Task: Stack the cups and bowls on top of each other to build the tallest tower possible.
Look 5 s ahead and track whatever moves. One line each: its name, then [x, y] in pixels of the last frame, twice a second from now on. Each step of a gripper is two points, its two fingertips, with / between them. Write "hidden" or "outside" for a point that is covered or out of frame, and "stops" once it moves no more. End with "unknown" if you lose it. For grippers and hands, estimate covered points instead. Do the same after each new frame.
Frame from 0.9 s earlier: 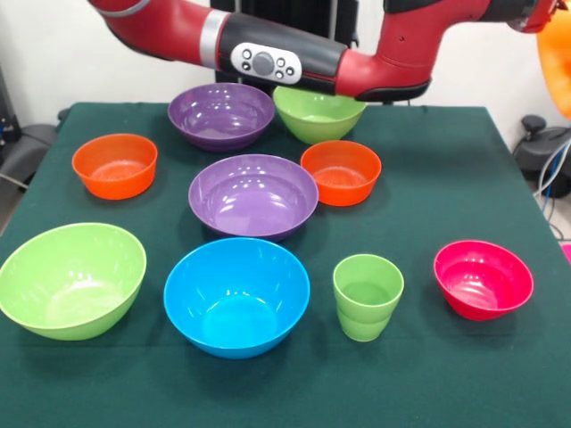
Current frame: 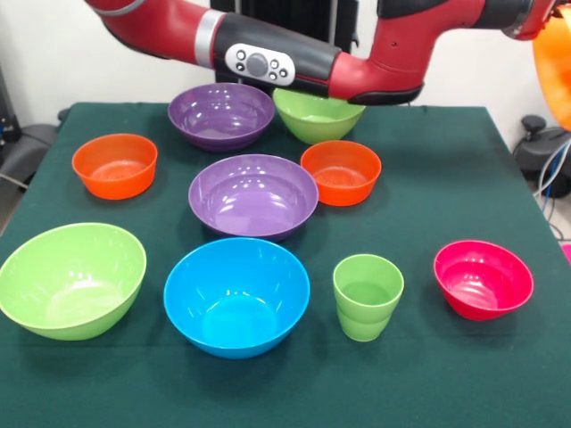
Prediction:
large orange bowl: [566, 71] [562, 87] [557, 103] [550, 113] [548, 124] [547, 133] [546, 135] [541, 134] [537, 129] [535, 128] [532, 125]
gripper: outside outside outside outside outside outside outside [560, 85]/[560, 85] [544, 78]/[544, 78] [539, 75]/[539, 75] [531, 72]/[531, 72]

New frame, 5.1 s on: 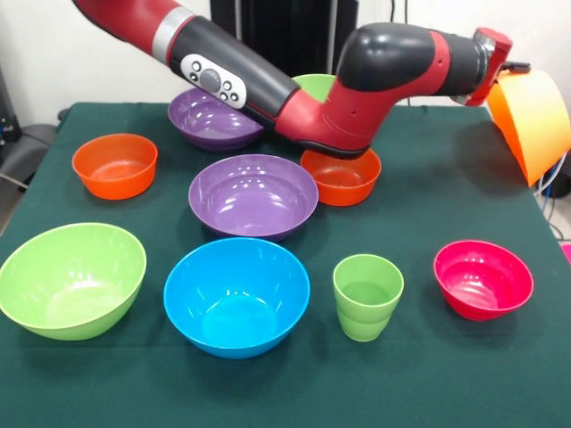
large orange bowl: [531, 125] [528, 121] [525, 115] [517, 106] [505, 116] [494, 135] [492, 157] [493, 159] [493, 157] [464, 190] [441, 229]
pink bowl: [483, 280] [483, 280] [483, 280] [483, 280] [483, 280] [483, 280] [483, 280] [483, 280] [483, 280] [483, 280] [485, 309]
gripper: [530, 72]/[530, 72] [519, 69]/[519, 69] [506, 62]/[506, 62] [491, 56]/[491, 56] [475, 57]/[475, 57] [464, 91]/[455, 118] [454, 126]/[442, 151] [451, 131]/[441, 157] [445, 134]/[438, 161] [409, 164]/[399, 190] [377, 204]/[363, 227]

